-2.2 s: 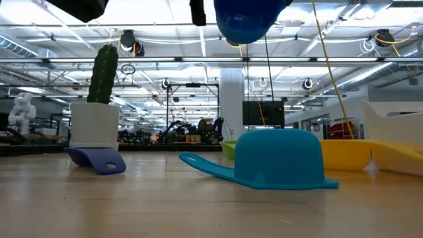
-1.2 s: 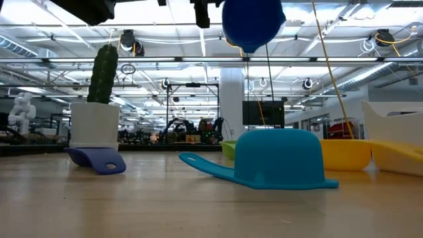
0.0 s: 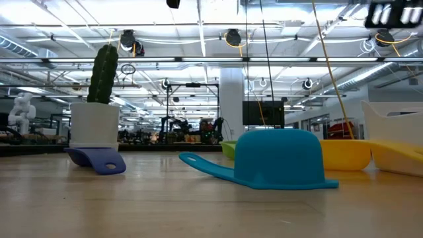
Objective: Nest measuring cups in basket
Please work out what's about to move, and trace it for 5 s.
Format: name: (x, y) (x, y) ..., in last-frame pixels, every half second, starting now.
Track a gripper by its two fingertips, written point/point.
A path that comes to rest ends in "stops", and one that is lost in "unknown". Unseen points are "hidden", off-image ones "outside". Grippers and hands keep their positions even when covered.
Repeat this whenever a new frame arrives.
blue measuring cup: hidden hidden hidden (420, 54) (420, 59) (418, 93) (418, 114) (418, 114) (418, 114) hidden hidden
robot's right gripper: outside outside outside (419, 27)/(418, 40) (414, 35)/(412, 58) (410, 47)/(409, 68) (401, 54)/(400, 70) (397, 74)/(392, 82) outside outside outside

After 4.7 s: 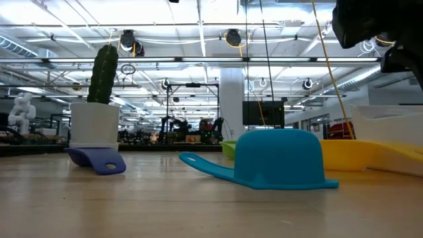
robot's left gripper: outside outside outside outside (222, 3)/outside (222, 25)/(227, 15) (221, 27)/(226, 17) (221, 31)/(227, 22) (222, 30)/(227, 21) (222, 30)/(227, 22) (223, 27)/(228, 18)
robot's right gripper: outside outside outside (392, 81)/(392, 81) (330, 56)/(330, 56) (319, 86)/(319, 86) (286, 112)/(286, 110) (294, 135)/(292, 129) (295, 151)/(291, 144) (295, 152)/(292, 144) (294, 140)/(294, 139)

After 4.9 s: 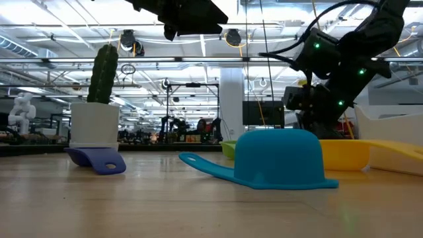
red measuring cup: hidden (298, 120) (332, 64) hidden hidden hidden hidden hidden hidden hidden hidden
robot's left gripper: (222, 30)/(227, 21) (225, 17)/(231, 6) (226, 15)/(231, 5) (228, 5)/outside outside outside outside outside outside outside outside
robot's right gripper: (294, 145)/(294, 145) (303, 93)/(303, 93) (332, 27)/(332, 28) outside outside outside outside outside outside outside outside

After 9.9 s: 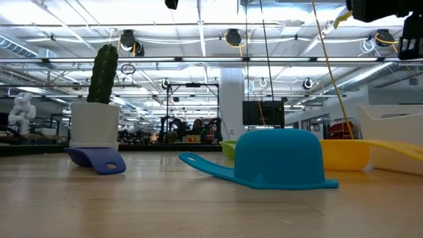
robot's left gripper: outside outside outside outside outside outside outside outside outside outside (226, 15)/(229, 5)
robot's right gripper: outside outside outside outside outside outside outside outside outside (421, 56)/(418, 65) (314, 26)/(312, 32)

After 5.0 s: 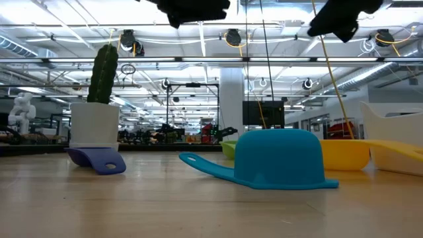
teal measuring cup: (271, 162) (271, 162) (271, 162) (271, 162) (271, 162) (271, 162) (280, 148) (288, 100) (242, 89) (218, 106) (205, 101)
purple measuring cup: (96, 160) (96, 160) (96, 160) (96, 160) (96, 160) (98, 159) (103, 158) stops
robot's left gripper: (226, 15)/(229, 5) (208, 21)/(205, 15) (173, 51)/(150, 50) (184, 103)/(156, 127) (194, 125)/(170, 146) (207, 146)/(183, 169) (199, 162)/(191, 168) (207, 123)/(206, 124) (182, 100)/(181, 100) (157, 104)/(156, 104) (134, 99)/(134, 98)
robot's right gripper: (314, 26)/(312, 32) (303, 46)/(300, 51) (302, 30)/(300, 36) (281, 12)/(280, 22) (280, 16)/(280, 26) (282, 15)/(281, 25) (281, 13)/(281, 22) (279, 3)/(278, 13) (249, 16)/(250, 22) (232, 46)/(233, 53) (282, 63)/(274, 71)

